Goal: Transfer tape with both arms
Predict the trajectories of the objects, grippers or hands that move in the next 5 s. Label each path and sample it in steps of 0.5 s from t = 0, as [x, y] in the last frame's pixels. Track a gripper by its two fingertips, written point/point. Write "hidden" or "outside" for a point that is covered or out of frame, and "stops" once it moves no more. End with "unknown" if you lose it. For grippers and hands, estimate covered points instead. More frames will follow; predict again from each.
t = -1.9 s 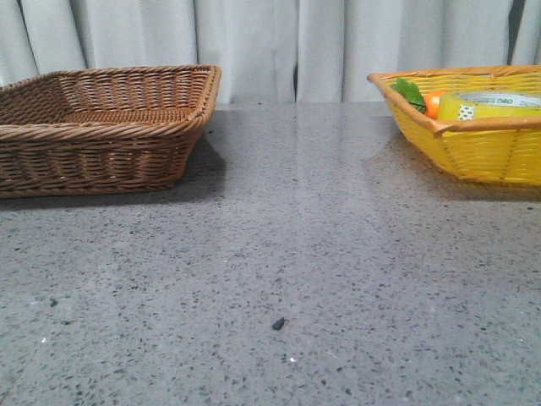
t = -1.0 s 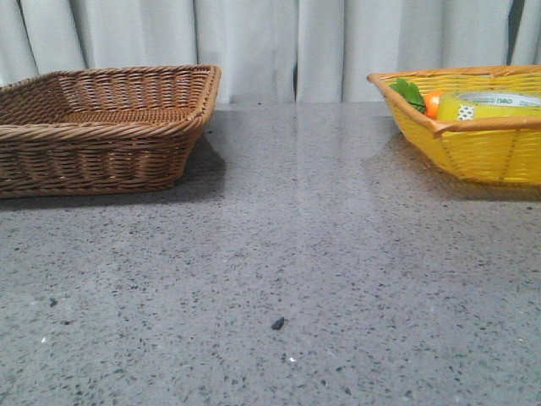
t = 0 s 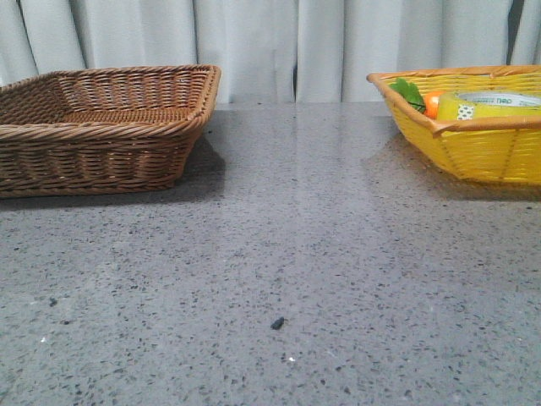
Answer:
yellow tape roll: [491, 123] [491, 123] [491, 123] [491, 123] [491, 123] [491, 123] [492, 48] [402, 77] [306, 134] [320, 139] [328, 141]
right gripper: outside outside outside outside outside [439, 101]/[495, 101] [448, 30]/[478, 31] [351, 46]/[389, 46] [248, 62]/[296, 60] outside outside

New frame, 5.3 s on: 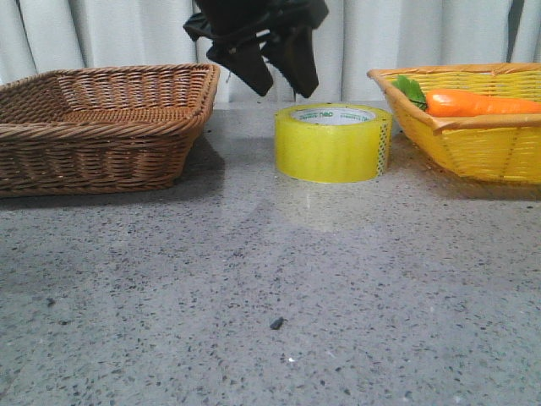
yellow tape roll: [333, 142] [332, 137] [289, 132] [218, 126] [146, 120] [118, 118] stops
yellow woven basket: [478, 123] [478, 123] [481, 122] [486, 122] [491, 121] stops
orange toy carrot: [475, 103] [475, 103] [478, 103] [484, 104] [490, 104] stops
left gripper: [265, 95]/[309, 96] [283, 119]/[311, 119] outside outside outside outside outside outside outside outside outside

